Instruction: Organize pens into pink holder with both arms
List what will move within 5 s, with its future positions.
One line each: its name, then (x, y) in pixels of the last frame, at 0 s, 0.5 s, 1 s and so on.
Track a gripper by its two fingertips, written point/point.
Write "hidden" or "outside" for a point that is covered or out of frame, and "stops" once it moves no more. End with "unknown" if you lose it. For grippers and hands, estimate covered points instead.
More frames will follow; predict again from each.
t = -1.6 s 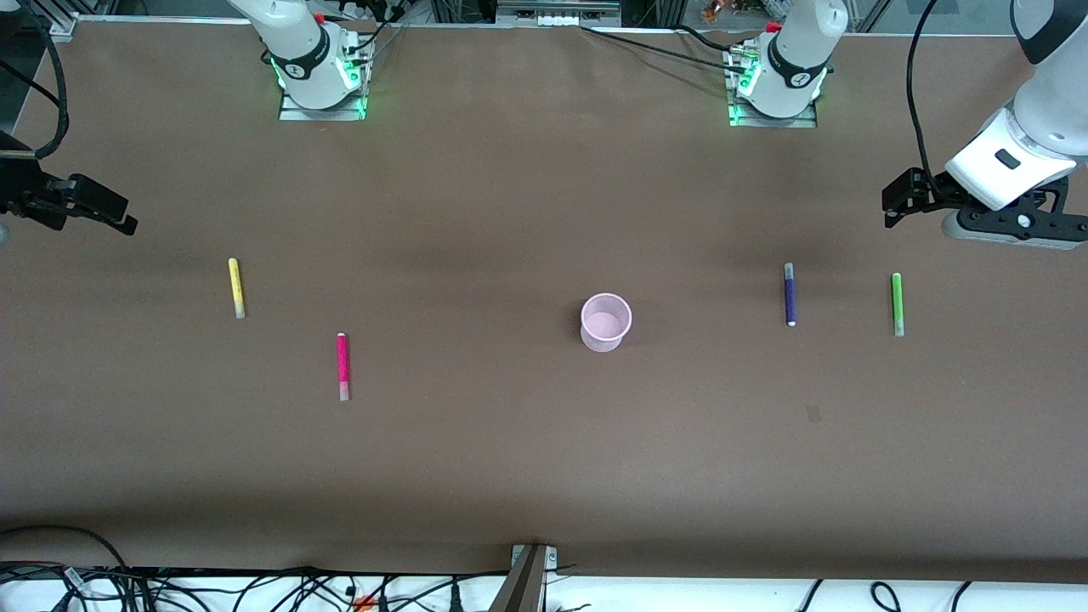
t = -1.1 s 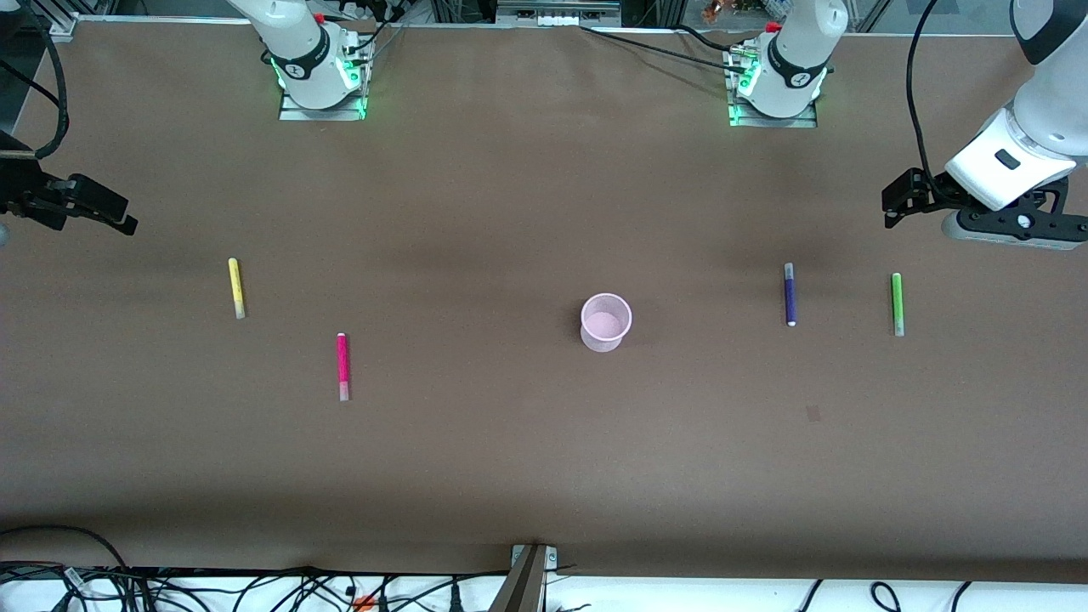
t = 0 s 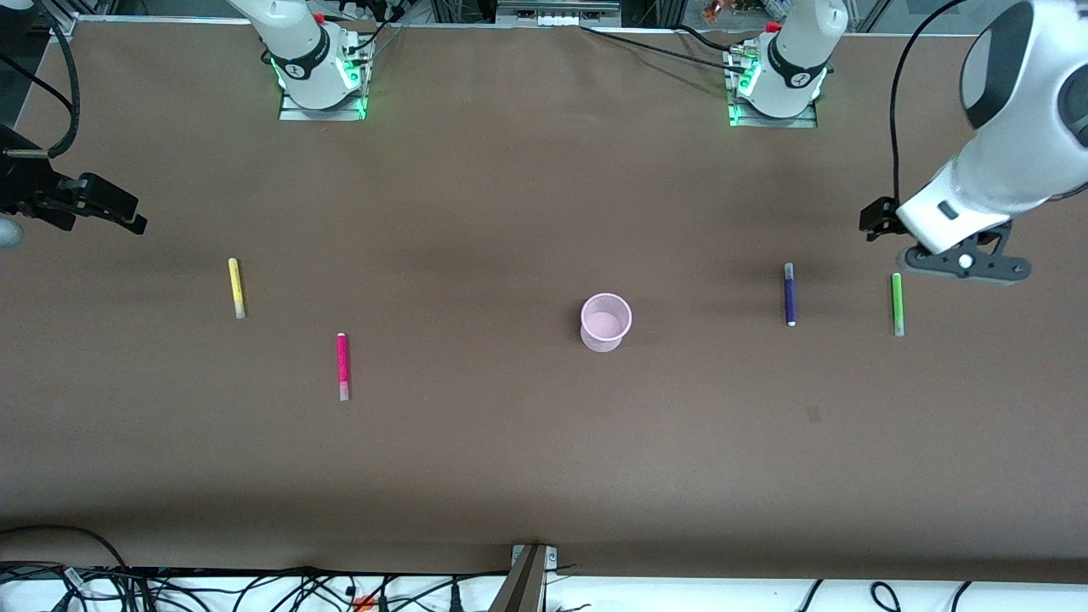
blue pen: (789, 294) (789, 294) (789, 294) (789, 294) (789, 294) (789, 294) (789, 294) (792, 297) (773, 303) (724, 305) (674, 306)
robot's left gripper: (871, 234)/(937, 242) (831, 256)/(889, 266) (796, 276)/(849, 288) (786, 297)/(835, 307) (773, 301)/(817, 311) (774, 305)/(799, 311) (776, 309)/(797, 313) (785, 313)/(793, 315) (777, 320)/(785, 323) (716, 323)/(724, 328) (657, 319)/(663, 325)
robot's right gripper: (75, 224)/(140, 228) (75, 224)/(140, 228) (76, 224)/(140, 228) (76, 224)/(140, 228) (77, 224)/(142, 228) (84, 227)/(150, 230) (194, 286)/(250, 284) (289, 346)/(337, 340) (313, 356)/(355, 351) (331, 351)/(342, 350) (338, 347)/(346, 346)

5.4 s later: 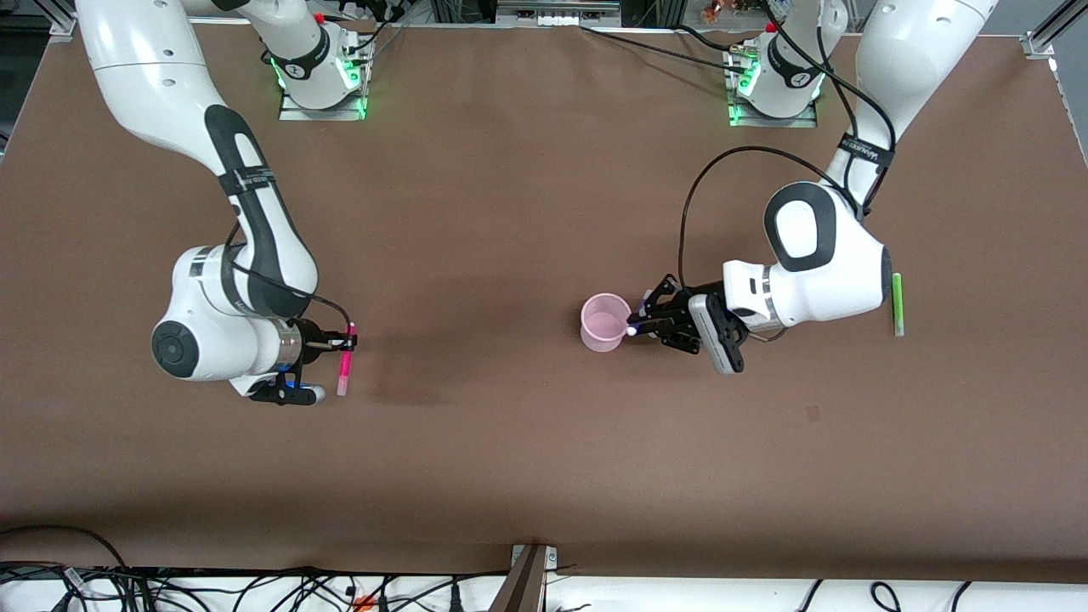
blue pen: (649, 308) (617, 311) (607, 325) (597, 320) stops
pink pen: (347, 359) (371, 347) (386, 338) (393, 330) (427, 320) (506, 317) (585, 314) (623, 310) (622, 309) (616, 315) (614, 320)
robot's left gripper: (628, 320)/(633, 328) (596, 314)/(599, 323) (591, 319)/(594, 334) (595, 297)/(605, 347) (674, 280)/(682, 327) (774, 246)/(795, 288) (850, 229)/(897, 262) (883, 220)/(949, 245) (873, 210)/(944, 224) (866, 208)/(936, 221) (864, 208)/(934, 221)
robot's right gripper: (345, 339)/(353, 339) (376, 325)/(383, 328) (397, 316)/(401, 323) (404, 308)/(407, 317) (439, 298)/(442, 307) (562, 295)/(565, 305) (628, 295)/(629, 304) (637, 293)/(638, 301) (633, 293)/(635, 301) (626, 289)/(629, 304) (599, 292)/(609, 328)

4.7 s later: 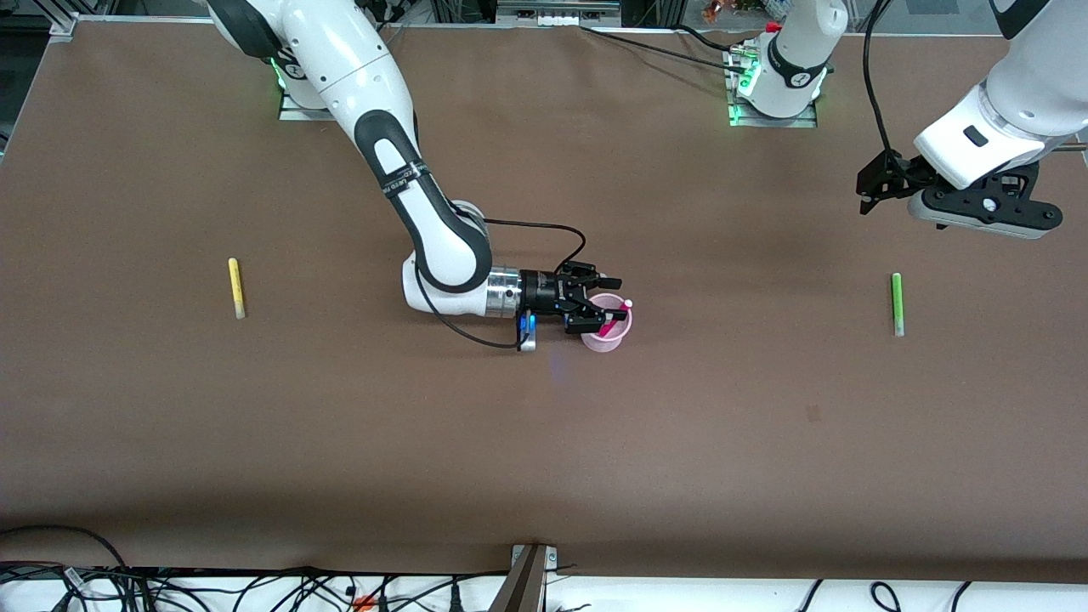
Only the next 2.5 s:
robot's right gripper: (622, 285)/(627, 312) (562, 308)/(580, 336) (447, 302)/(487, 314) (246, 282)/(297, 285) (130, 210)/(194, 209) (95, 174)/(163, 173)

